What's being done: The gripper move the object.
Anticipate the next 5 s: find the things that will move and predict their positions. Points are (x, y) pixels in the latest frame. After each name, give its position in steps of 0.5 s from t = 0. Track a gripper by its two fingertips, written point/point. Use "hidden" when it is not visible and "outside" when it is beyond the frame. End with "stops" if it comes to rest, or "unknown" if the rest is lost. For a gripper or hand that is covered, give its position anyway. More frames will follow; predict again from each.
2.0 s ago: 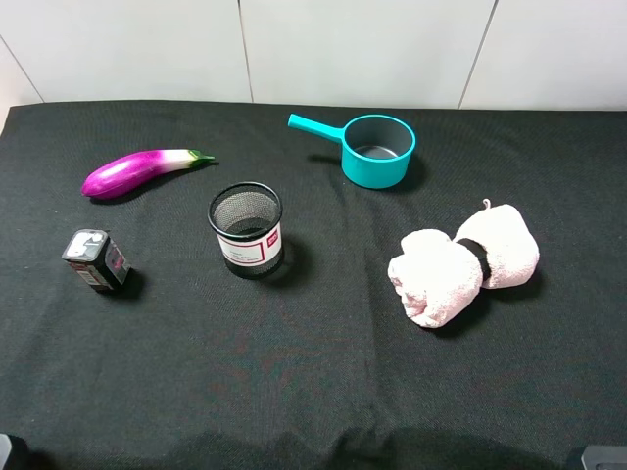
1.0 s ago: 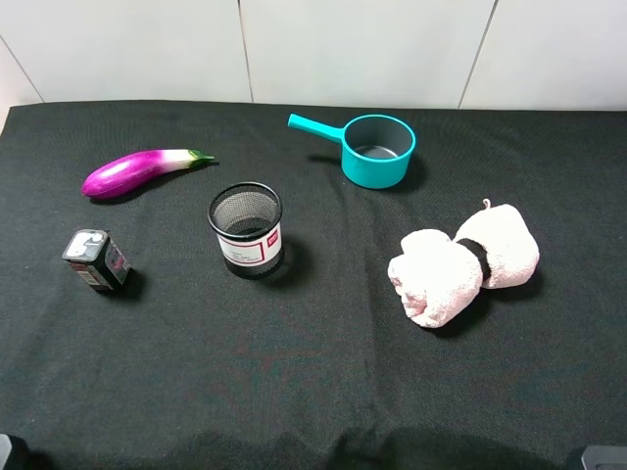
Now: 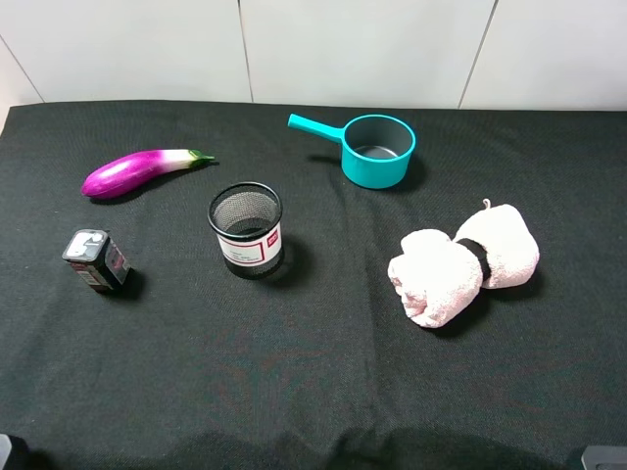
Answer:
black robot gripper: outside outside (500, 135)/(598, 90) (410, 128)/(500, 90) (311, 133)/(397, 95) (272, 162)/(355, 135) (248, 177)/(329, 154) (243, 195)/(319, 174) (246, 215)/(317, 195) (251, 232)/(314, 214) (269, 228)/(297, 220)

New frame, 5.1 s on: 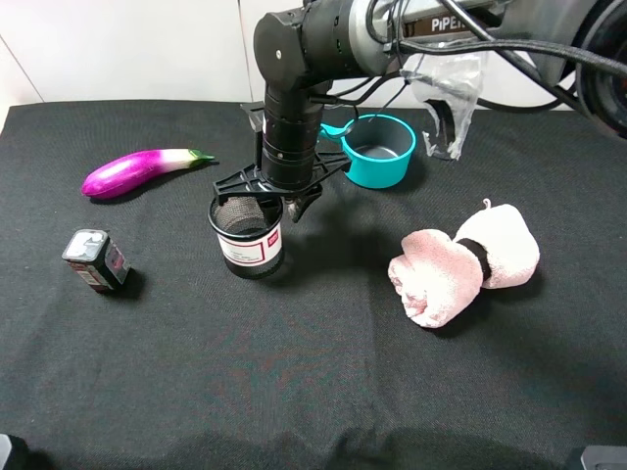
black mesh pen holder with white label: (247, 230) (252, 229) (249, 218) (244, 195) (247, 158) (285, 114) (342, 73) (418, 56) (478, 54) (497, 78) (488, 109)
black robot gripper: (271, 227)/(295, 221) (280, 225)/(288, 223) (278, 214)/(287, 212) (275, 192)/(284, 189) (279, 154)/(288, 151) (316, 111)/(325, 107) (370, 74)/(380, 71) (443, 62)/(453, 59) (505, 61)/(514, 58) (521, 85)/(531, 82) (511, 114)/(519, 113)

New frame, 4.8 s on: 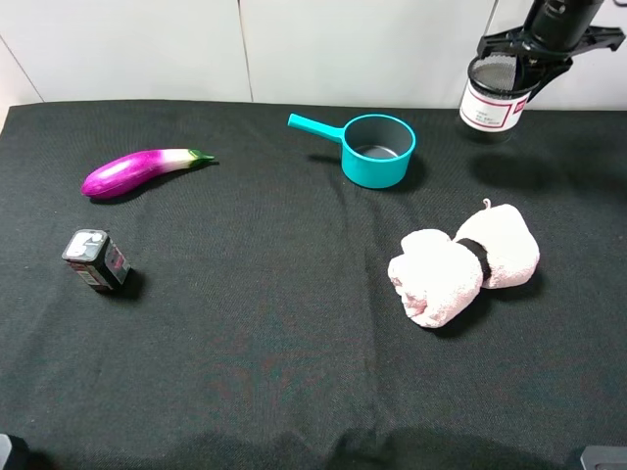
black mesh pen holder with white label: (497, 96) (473, 130) (466, 139) stops
black robot gripper: (519, 102)/(528, 101) (496, 133)/(504, 132) (484, 141)/(496, 141) (469, 138)/(502, 144) (459, 132)/(515, 141) (468, 114)/(528, 118) (487, 44)/(556, 50) outside (595, 62)/(625, 64) outside outside

